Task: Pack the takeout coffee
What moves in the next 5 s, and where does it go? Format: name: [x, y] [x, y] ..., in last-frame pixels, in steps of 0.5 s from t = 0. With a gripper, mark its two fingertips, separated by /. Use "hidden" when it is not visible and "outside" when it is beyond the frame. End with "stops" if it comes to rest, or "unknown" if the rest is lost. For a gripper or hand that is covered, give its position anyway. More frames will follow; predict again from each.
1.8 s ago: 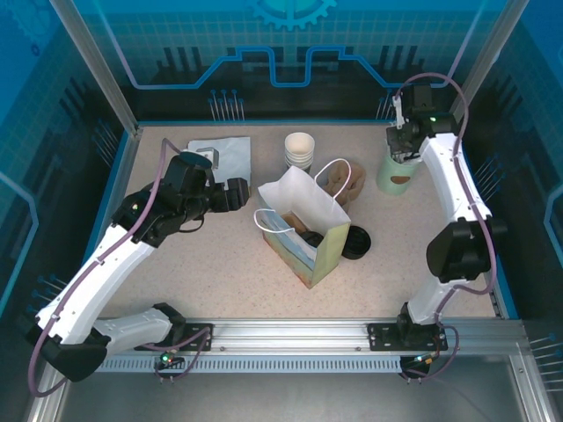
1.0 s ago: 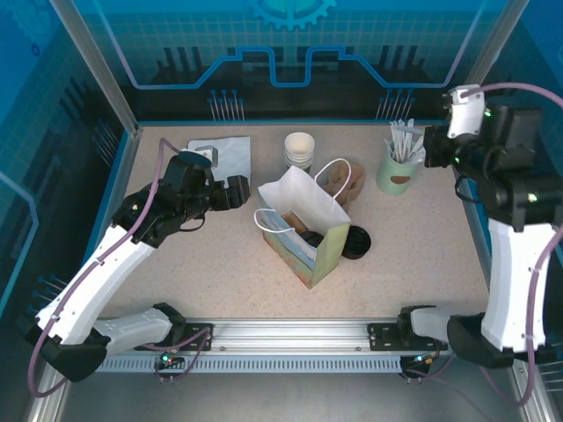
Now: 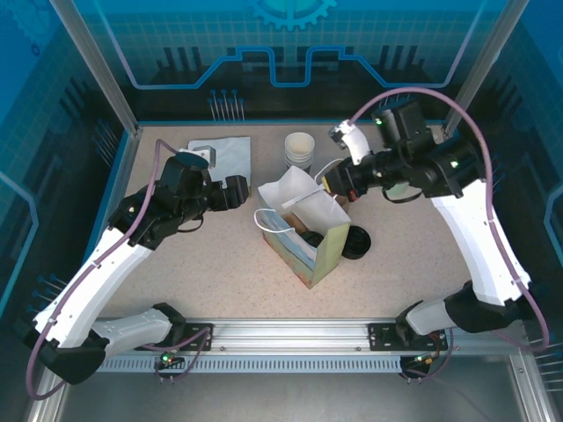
white wrapped straw: [306, 195] [302, 200] [298, 206] stops
robot's left gripper: [211, 188]/[241, 184] [211, 188]/[241, 184] [199, 187]/[231, 179] [191, 182]/[215, 173] [230, 167]/[252, 167] [233, 176]/[250, 179] [233, 177]/[251, 180] [236, 180]/[253, 183] [239, 180]/[250, 182] stops
robot's right gripper: [324, 182]/[325, 181] [289, 192]/[293, 189] [309, 171]/[323, 163] [347, 182]/[375, 170] [364, 183]/[396, 174] [367, 185]/[399, 178] [365, 187]/[396, 180] [364, 188]/[395, 181] [363, 188]/[393, 182] stops

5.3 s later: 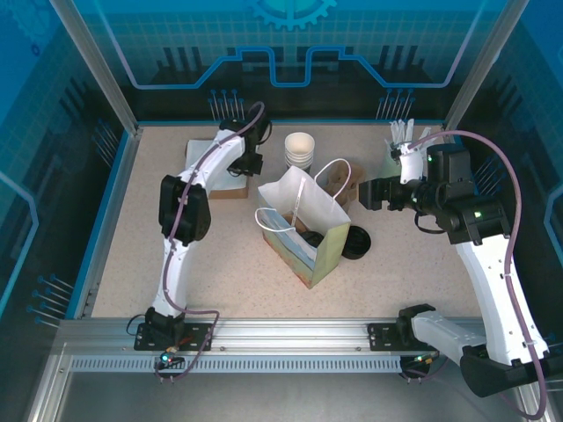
white paper napkin: [216, 164] [241, 157] [265, 151] [283, 151] [291, 159] [299, 170] [307, 184] [309, 196] [307, 205] [304, 209] [304, 211]
robot's left gripper: [243, 174]/[245, 174] [239, 153]/[240, 153] [238, 106]/[238, 106] [264, 131]/[264, 132] [271, 134]/[271, 135] [265, 124]/[270, 139] [224, 151]/[243, 180] [203, 176]/[226, 198] [200, 177]/[224, 198] [201, 178]/[225, 199] [206, 179]/[229, 198]
robot's right gripper: [361, 188]/[390, 182] [361, 186]/[391, 178] [353, 169]/[380, 149] [311, 168]/[329, 130] [285, 172]/[299, 148] [297, 162]/[298, 162] [309, 179]/[309, 179] [305, 194]/[306, 194] [305, 204]/[306, 204] [302, 211]/[302, 211] [306, 216]/[306, 216]

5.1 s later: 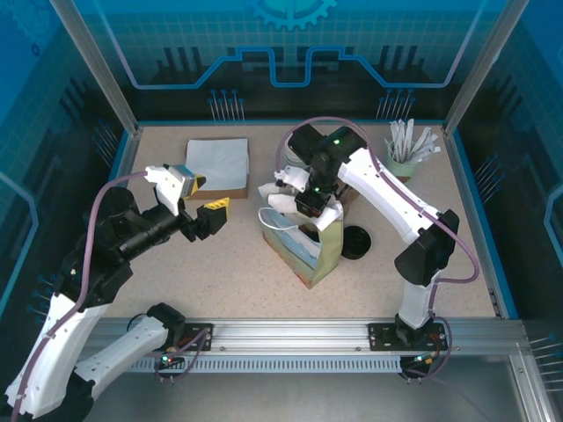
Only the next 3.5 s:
robot's left gripper: [206, 179]/[229, 199] [207, 180]/[230, 199] [207, 180]/[230, 200] [208, 177]/[234, 193] [180, 183]/[214, 181] [164, 215]/[196, 204] [168, 219]/[200, 213] [179, 211]/[210, 210]
robot's right gripper: [305, 214]/[306, 213] [301, 202]/[301, 201] [300, 210]/[304, 204] [311, 196]/[323, 178] [373, 196]/[408, 181] [391, 222]/[425, 221] [384, 215]/[415, 217] [366, 203]/[396, 201]

